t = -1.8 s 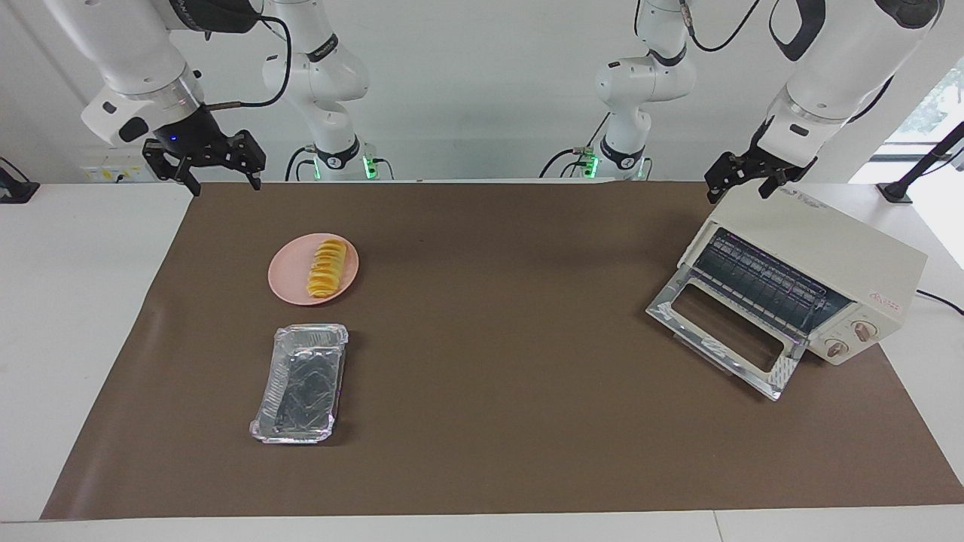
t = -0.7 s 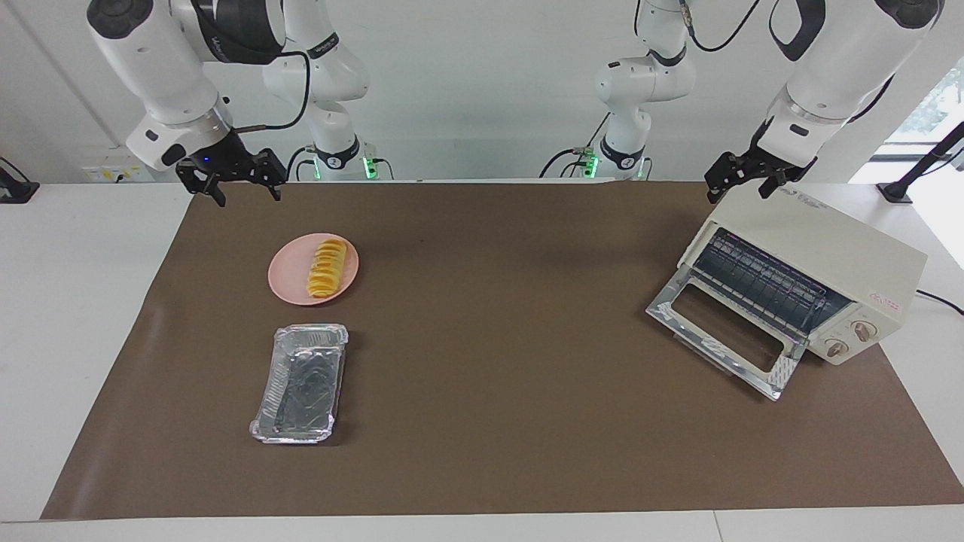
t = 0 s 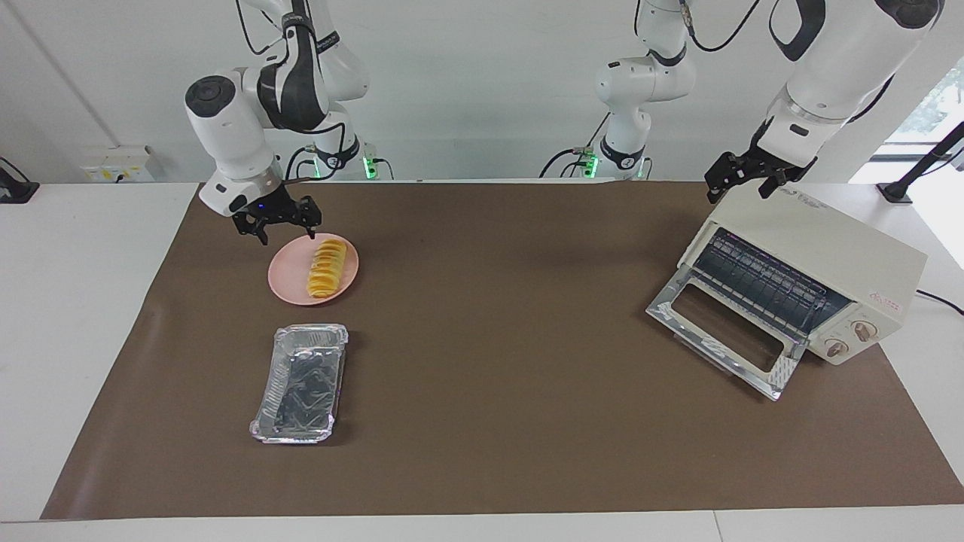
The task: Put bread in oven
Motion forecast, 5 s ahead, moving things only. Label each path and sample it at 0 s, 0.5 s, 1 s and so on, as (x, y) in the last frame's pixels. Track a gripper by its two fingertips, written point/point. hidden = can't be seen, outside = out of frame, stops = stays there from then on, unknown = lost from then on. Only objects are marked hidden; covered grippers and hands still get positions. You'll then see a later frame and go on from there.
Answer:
yellow ridged bread: (327, 268) (327, 268) (327, 268) (328, 268) (328, 265) (325, 268) (315, 292) (307, 319) (295, 365) (295, 380) (303, 382)
robot's right gripper: (265, 240)/(309, 235) (304, 273)/(345, 267) (308, 281)/(347, 276) (316, 282)/(339, 280) (326, 280)/(331, 280) (320, 278)/(325, 277) (309, 308)/(315, 307) (297, 355)/(303, 355) (289, 383)/(295, 383) (288, 399)/(294, 399) (286, 399)/(305, 398)

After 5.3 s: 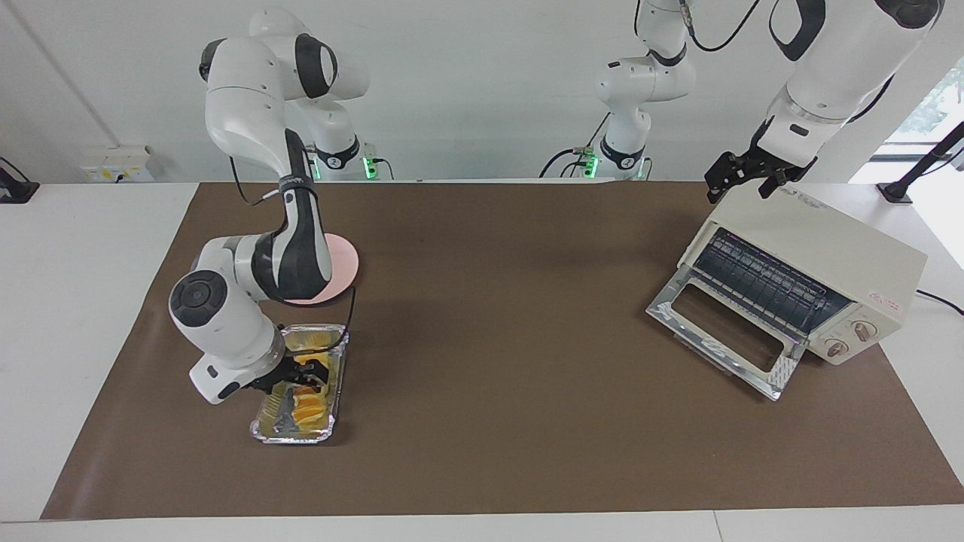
yellow ridged bread: (310, 385) (310, 385) (310, 385) (310, 385) (309, 385) (325, 359) (386, 329) (468, 309) (506, 308) (519, 315) (520, 316)
aluminium foil tray: (301, 382) (301, 382) (301, 382) (301, 382) (300, 382) (319, 356) (385, 326) (470, 307) (509, 306) (521, 311) (521, 312)
robot's right gripper: (273, 391)/(315, 390) (254, 381)/(302, 379) (244, 387)/(289, 384) (265, 384)/(279, 382) (272, 382)/(273, 382) (277, 360)/(277, 360) (363, 306)/(364, 306) (451, 295)/(452, 295) (487, 307)/(488, 307) (492, 309)/(492, 309) (477, 310)/(506, 308)

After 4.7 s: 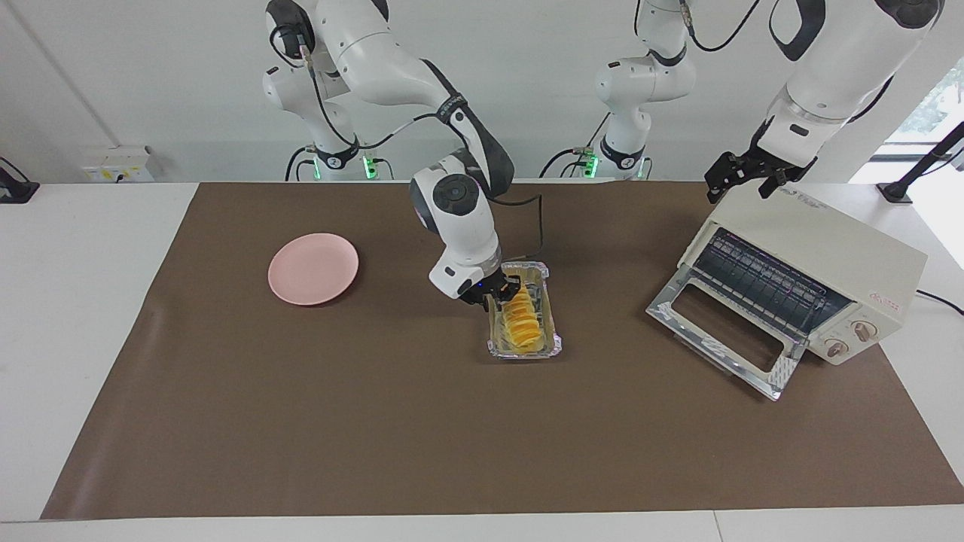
yellow ridged bread: (520, 316) (520, 316) (520, 316) (520, 316) (520, 316) (520, 316) (520, 316) (520, 315) (518, 313) (531, 313) (624, 314)
aluminium foil tray: (521, 312) (521, 312) (521, 312) (521, 312) (521, 312) (521, 312) (521, 312) (520, 311) (520, 310) (537, 310) (630, 312)
robot's left gripper: (716, 200)/(763, 195) (716, 200)/(763, 195) (681, 197)/(732, 196) (598, 230)/(648, 233) (496, 306)/(543, 303) (473, 315)/(515, 310) (468, 317)/(506, 312) (466, 308)/(502, 304) (485, 309)/(491, 309) (502, 308)/(503, 308) (609, 327)/(610, 327)
robot's right gripper: (488, 310)/(496, 309) (463, 311)/(502, 309) (376, 299)/(421, 301) (290, 298)/(337, 295) (232, 253)/(283, 246) (220, 216)/(274, 211) (201, 199)/(256, 195) stops

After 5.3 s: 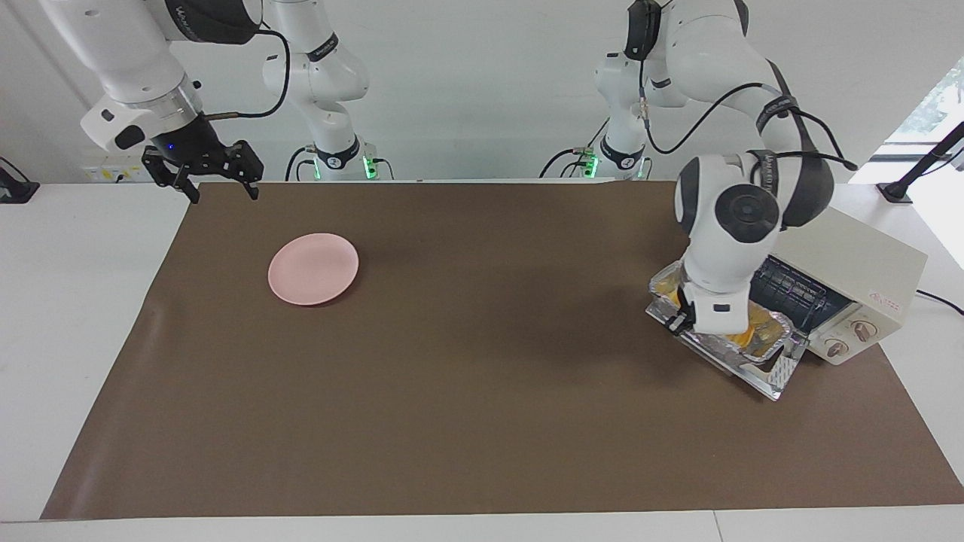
yellow ridged bread: (717, 315) (740, 296) (749, 290) (756, 286) stops
aluminium foil tray: (721, 313) (748, 292) (756, 287) (762, 286) stops
robot's left gripper: (690, 327)/(691, 326) (719, 310)/(720, 309) (729, 294)/(730, 294) (742, 295)/(743, 294) (744, 298)/(745, 297) (743, 310)/(754, 297) (750, 332)/(781, 305) (736, 321)/(771, 299) (750, 226)/(800, 218) (730, 180)/(782, 181) (726, 189)/(778, 190)

